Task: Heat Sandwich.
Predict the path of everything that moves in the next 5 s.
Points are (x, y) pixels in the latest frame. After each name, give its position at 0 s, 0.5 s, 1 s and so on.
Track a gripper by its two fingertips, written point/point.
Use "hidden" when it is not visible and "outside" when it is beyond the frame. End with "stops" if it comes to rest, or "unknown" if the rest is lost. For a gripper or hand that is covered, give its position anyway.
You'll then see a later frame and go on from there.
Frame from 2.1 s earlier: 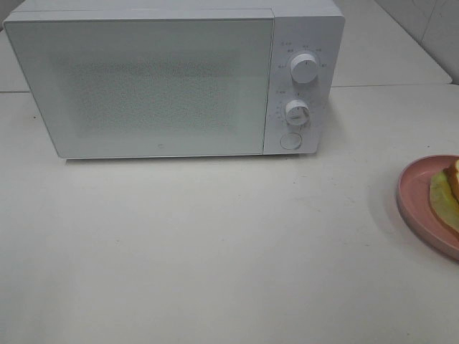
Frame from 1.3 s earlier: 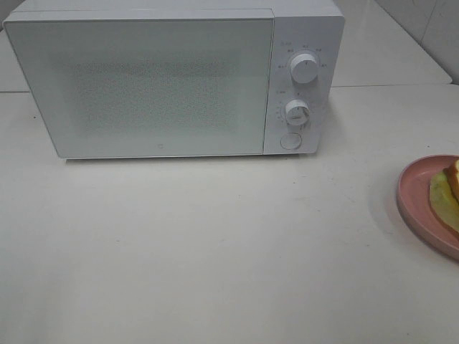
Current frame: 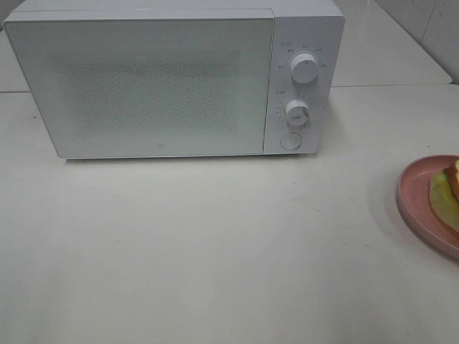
black robot gripper: outside outside (438, 96)/(443, 80) (425, 116)/(425, 87) (344, 149)/(350, 118) (326, 158)/(335, 129) (309, 167)/(321, 141) (328, 175)/(323, 138) (340, 174)/(334, 143) (335, 167)/(336, 155) (326, 168)/(326, 162)

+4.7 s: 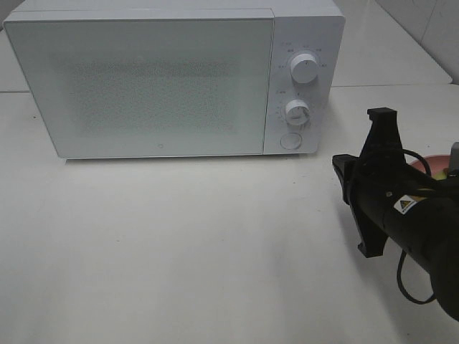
white microwave door: (148, 86) (148, 86) (148, 86) (148, 86) (148, 86) (148, 86) (148, 86) (148, 86) (124, 127) (82, 162) (67, 171)
black robot gripper: (335, 165)/(335, 158) (320, 170)/(320, 165) (304, 165)/(304, 160) (291, 150)/(291, 145) (292, 147)/(292, 142) (291, 144)/(291, 139) (288, 143)/(288, 138) stops

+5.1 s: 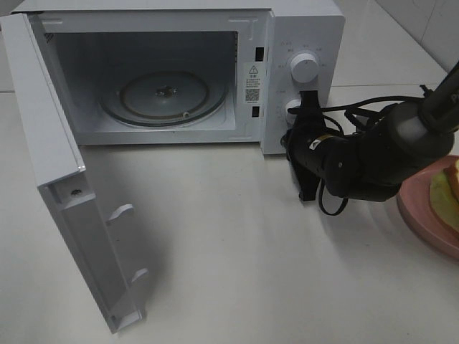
black robot gripper: (285, 142)/(285, 138) (288, 147)/(289, 143) (291, 163)/(292, 159) (308, 201)/(310, 196) (340, 227)/(344, 221) (367, 224)/(383, 214) (387, 209)/(420, 192) (382, 223)/(422, 204) (377, 238)/(424, 217) (386, 238)/(426, 219) (406, 230)/(428, 217)

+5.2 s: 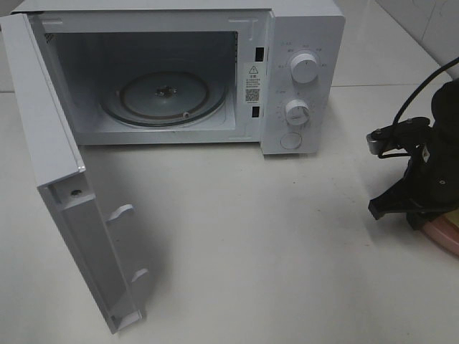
pink plate with sandwich: (457, 203) (457, 203) (458, 202) hidden hidden (453, 204) (437, 207) (410, 212) (357, 210) (308, 207) (272, 199)
black robot gripper: (415, 226)/(429, 216) (418, 231)/(430, 220) (423, 233)/(434, 222) (430, 240)/(439, 228) (436, 249)/(444, 235) (432, 255)/(439, 239) (420, 258)/(427, 239) (405, 262)/(412, 236) (369, 258)/(374, 233) (332, 252)/(337, 227) (305, 244)/(310, 218)

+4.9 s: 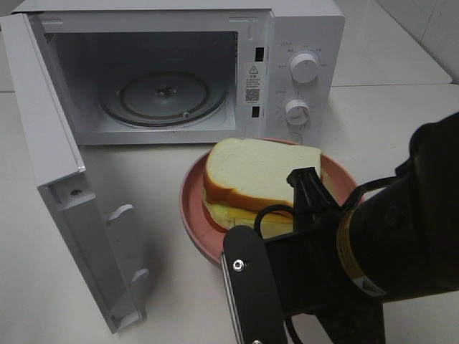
pink plate with sandwich: (271, 204) (272, 180) (258, 154) (246, 149) (230, 151) (213, 152) (194, 140) (175, 124) (166, 110) (167, 96) (165, 89)
black robot gripper: (305, 248)/(310, 222) (305, 224)/(311, 200) (298, 197)/(303, 175) (288, 192)/(294, 170) (268, 189)/(273, 169) (247, 184)/(251, 165) (226, 169)/(230, 152) (205, 152)/(209, 136) (190, 135)/(193, 120) (183, 124)/(185, 110) (177, 117)/(179, 104)

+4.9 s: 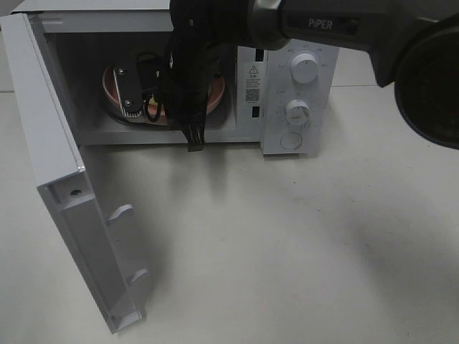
black robot gripper: (177, 118)/(179, 105) (179, 114)/(180, 101) (180, 115)/(182, 99) (179, 126)/(181, 95) (183, 136)/(186, 95) (196, 145)/(199, 101) (220, 162)/(224, 114) (257, 194)/(263, 140) (293, 208)/(307, 158) (359, 228)/(373, 181) outside

